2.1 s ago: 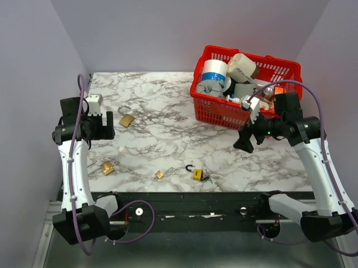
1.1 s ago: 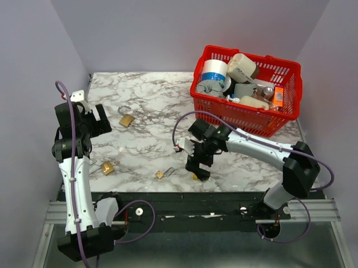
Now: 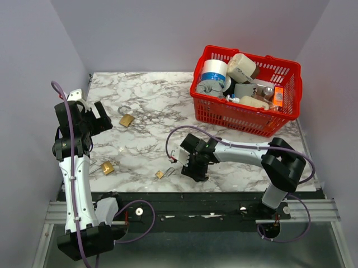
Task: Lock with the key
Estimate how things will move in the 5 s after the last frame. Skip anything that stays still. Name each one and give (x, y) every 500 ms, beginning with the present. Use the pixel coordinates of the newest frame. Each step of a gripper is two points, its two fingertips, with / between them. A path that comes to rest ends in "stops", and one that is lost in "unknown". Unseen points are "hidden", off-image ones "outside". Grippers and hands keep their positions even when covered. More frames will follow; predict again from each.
yellow padlock: hidden hidden (187, 165) (190, 179) (191, 181) (190, 180) (190, 179) (189, 175) (192, 158) (194, 156) (195, 152)
silver keys: (207, 176) hidden hidden hidden hidden hidden hidden (199, 177) (204, 157) hidden hidden
robot's left gripper: (90, 125)/(110, 119) (114, 124)/(131, 130) (142, 149)/(146, 170) (175, 159)/(172, 175) (182, 168)/(179, 180) (182, 172)/(181, 178) (181, 177)/(181, 177) (178, 175)/(178, 175) (182, 160)/(182, 160) (184, 157)/(184, 157) (185, 155)/(185, 155)
robot's right gripper: (196, 181)/(198, 171) (192, 174)/(192, 164) (190, 175)/(187, 167) (195, 187)/(192, 183) (192, 185)/(190, 181) (192, 185)/(190, 181) (192, 184)/(190, 180) (200, 173)/(197, 159) (203, 164)/(200, 143) (199, 165)/(196, 146) (197, 159)/(195, 152)

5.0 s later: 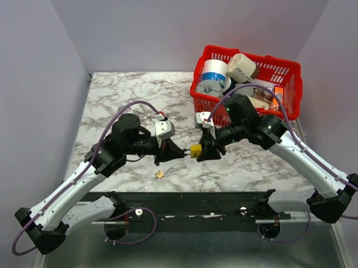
yellow padlock: (195, 151) (195, 151) (194, 151) (193, 142) (189, 123) (180, 115) (176, 117) (176, 115) (177, 120) stops
robot's left gripper: (185, 155)/(185, 155) (188, 155)/(188, 155) (192, 155)/(192, 155) (179, 136)/(183, 146) (169, 120)/(176, 120) (172, 117)/(175, 112) (173, 118)/(176, 112) (176, 118)/(177, 114) (174, 121)/(176, 117) (174, 123)/(176, 120) (174, 123)/(176, 120)
robot's right gripper: (196, 159)/(195, 152) (197, 160)/(196, 153) (196, 160)/(196, 153) (191, 153)/(191, 146) (190, 124)/(193, 118) (176, 124)/(180, 117) (172, 124)/(177, 118) (173, 122)/(177, 116) (179, 135)/(189, 120) (185, 134)/(192, 122) (181, 130)/(185, 124)

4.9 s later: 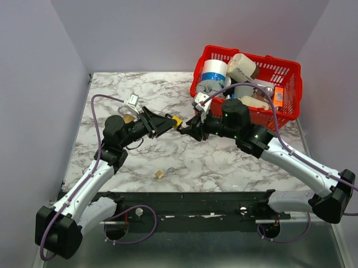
yellow padlock: (176, 121) (177, 123) (176, 122) (176, 124) (177, 122) (177, 120) (177, 120) (177, 120) (175, 119) (168, 115) (160, 118)
silver keys: (183, 128) hidden hidden hidden hidden hidden (184, 126) (184, 126) (184, 126) (189, 136) hidden
robot's left gripper: (174, 123)/(176, 120) (175, 124)/(177, 121) (176, 125)/(178, 121) (176, 124)/(178, 120) (177, 123)/(179, 119) (178, 124)/(180, 120) (175, 123)/(177, 119) (176, 123)/(178, 119) (175, 123)/(177, 119) (166, 117)/(168, 111) (159, 121)/(161, 116)
robot's right gripper: (182, 130)/(186, 123) (177, 137)/(184, 121) (174, 133)/(180, 121) (175, 129)/(178, 123) (175, 129)/(179, 123) (176, 127)/(180, 122) (181, 134)/(188, 122) (181, 131)/(185, 123) (182, 127)/(182, 127) (189, 136)/(189, 136) (228, 142)/(228, 142)

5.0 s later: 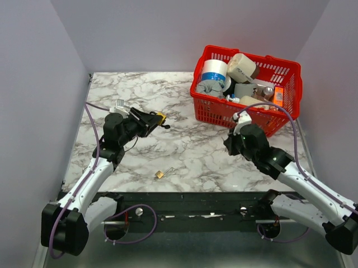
yellow padlock: (160, 118) (160, 121) (160, 122) (161, 127) (165, 129) (172, 136) (177, 145) (179, 149) (180, 150) stops
robot's left gripper: (159, 121)/(161, 116) (158, 124)/(161, 119) (158, 125)/(161, 120) (159, 128)/(161, 123) (162, 130)/(165, 126) (172, 134)/(172, 133) (179, 146)/(177, 147) (181, 149)/(178, 150) (183, 150)/(180, 151) stops
robot's right gripper: (225, 141)/(225, 141) (243, 154)/(243, 154) (245, 165)/(245, 165) (241, 165)/(244, 166) (224, 155)/(236, 156) (212, 158)/(217, 140) (191, 162)/(192, 138) (187, 167)/(187, 141) (184, 168)/(183, 142) (182, 164)/(183, 142) (182, 159)/(183, 144)

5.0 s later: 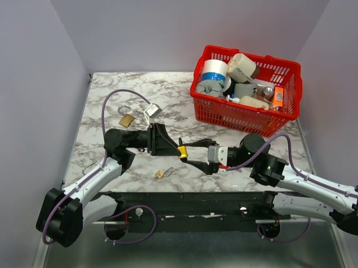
yellow padlock: (182, 150) (183, 151) (185, 147) (194, 156) (206, 160) (219, 165) (222, 166) (225, 167) stops
robot's left gripper: (184, 151)/(182, 152) (184, 151)/(182, 152) (185, 147)/(185, 148) (191, 157)/(197, 156) (209, 166)/(217, 166) (216, 167)/(224, 166) (219, 168)/(227, 167) (217, 168)/(230, 166) (210, 163)/(225, 161) (168, 135)/(182, 140) (157, 156)/(165, 165)
robot's right gripper: (182, 159)/(183, 144) (183, 158)/(184, 145) (186, 163)/(190, 140) (212, 150)/(222, 124) (226, 143)/(240, 118) (230, 147)/(245, 122) (230, 148)/(244, 124) (229, 149)/(243, 124) (227, 150)/(241, 125) (213, 150)/(224, 127) (205, 146)/(218, 128)

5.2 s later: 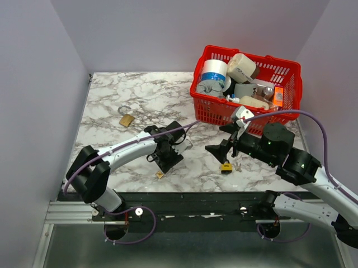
small long-shackle brass padlock: (164, 173) (164, 173) (164, 173) (165, 170) (173, 121) (173, 110) (172, 108) (173, 109) (172, 108) (175, 107) (180, 107)
robot's left gripper: (160, 164)/(166, 172) (158, 172)/(163, 183) (157, 172)/(162, 180) (157, 169)/(161, 173) (169, 126)/(173, 128) (173, 113)/(176, 115) (174, 113)/(177, 115) (175, 114)/(179, 116) (175, 115)/(179, 116) (174, 115)/(180, 118) (162, 132)/(170, 144)
robot's right gripper: (206, 145)/(219, 128) (207, 144)/(221, 127) (207, 144)/(221, 126) (207, 144)/(221, 126) (203, 134)/(218, 118) (190, 121)/(197, 111) (175, 106)/(181, 100) (170, 108)/(176, 102) (169, 108)/(174, 103) (170, 106)/(170, 106) (183, 119)/(183, 119)

